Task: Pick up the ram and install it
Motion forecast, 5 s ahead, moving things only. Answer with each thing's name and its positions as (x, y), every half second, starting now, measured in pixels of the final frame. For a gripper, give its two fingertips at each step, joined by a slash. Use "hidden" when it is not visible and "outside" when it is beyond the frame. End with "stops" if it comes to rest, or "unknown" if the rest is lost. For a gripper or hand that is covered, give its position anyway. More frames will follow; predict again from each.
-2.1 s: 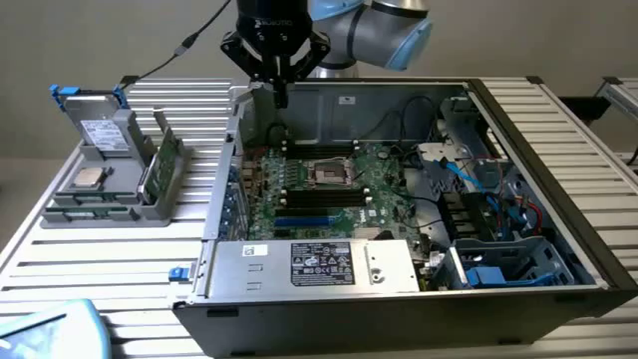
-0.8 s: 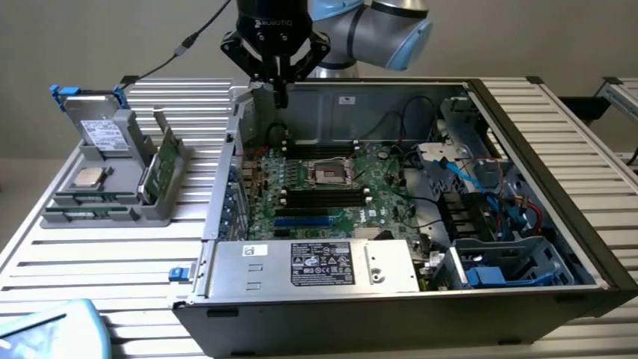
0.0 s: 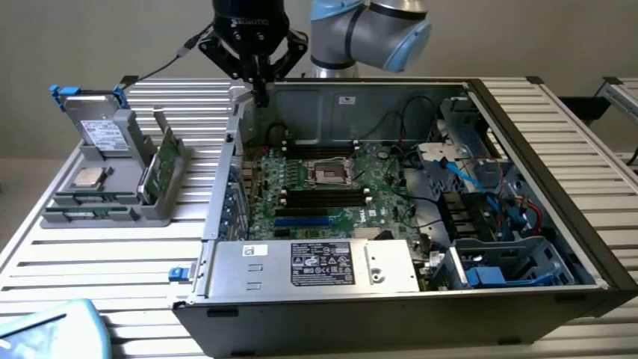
gripper: (264, 102)/(263, 102) (247, 102)/(246, 102) (230, 102)/(230, 102) (214, 102)/(213, 102) (196, 103)/(196, 103) (178, 103)/(178, 103) (161, 104)/(160, 104) (143, 106)/(143, 106) (126, 107)/(126, 107) (109, 109)/(108, 109) (92, 111)/(91, 111)

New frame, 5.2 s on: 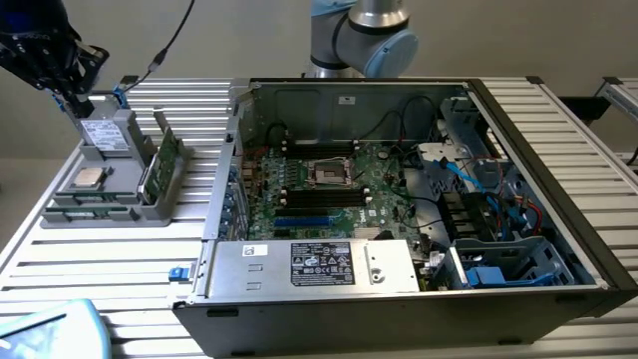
gripper: (85, 112)/(84, 112) (68, 114)/(68, 113) (63, 114)/(62, 114) (63, 114)/(62, 114) (63, 114)/(62, 114) (62, 114)/(62, 114) (61, 115)/(61, 115) (61, 116)/(60, 116) stops

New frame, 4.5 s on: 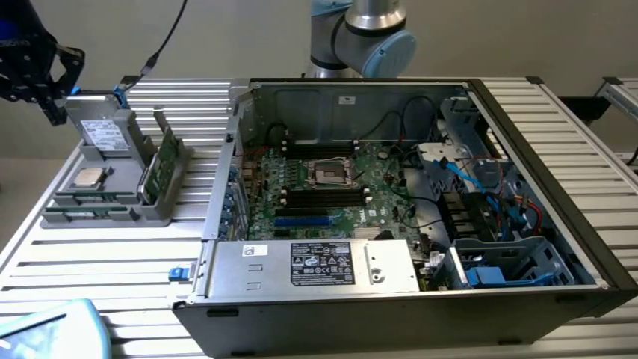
gripper: (60, 118)/(60, 118) (61, 120)/(60, 120) (61, 122)/(60, 122) (62, 125)/(61, 125) (62, 127)/(62, 127) (63, 130)/(63, 130) (64, 132)/(64, 132) (65, 135)/(65, 135) (66, 137)/(66, 138) (68, 140)/(67, 140) (69, 142)/(69, 143)

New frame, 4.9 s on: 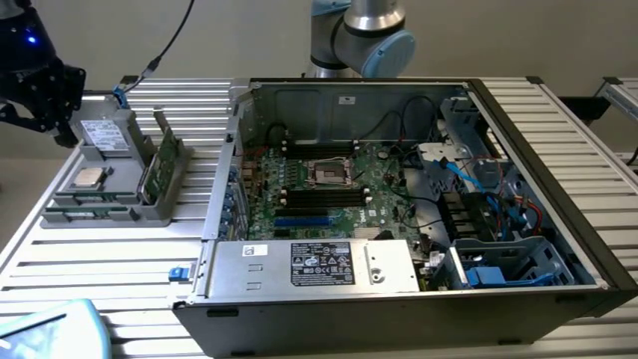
gripper: (69, 142)/(68, 142) (70, 144)/(70, 144) (71, 146)/(71, 146) (72, 146)/(72, 147) (73, 146)/(72, 147) (72, 146)/(72, 147) (73, 146)/(72, 148) (76, 140)/(68, 153) (72, 142)/(63, 155) (69, 147)/(61, 160) (69, 154)/(61, 167)

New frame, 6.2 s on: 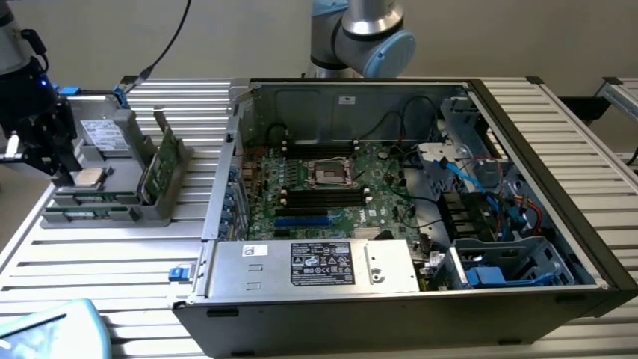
gripper: (73, 170)/(66, 183) (75, 175)/(68, 188) (77, 180)/(71, 193) (80, 184)/(74, 197) (83, 188)/(77, 201) (87, 192)/(81, 205) (91, 195)/(86, 208) (94, 198)/(89, 211) stops

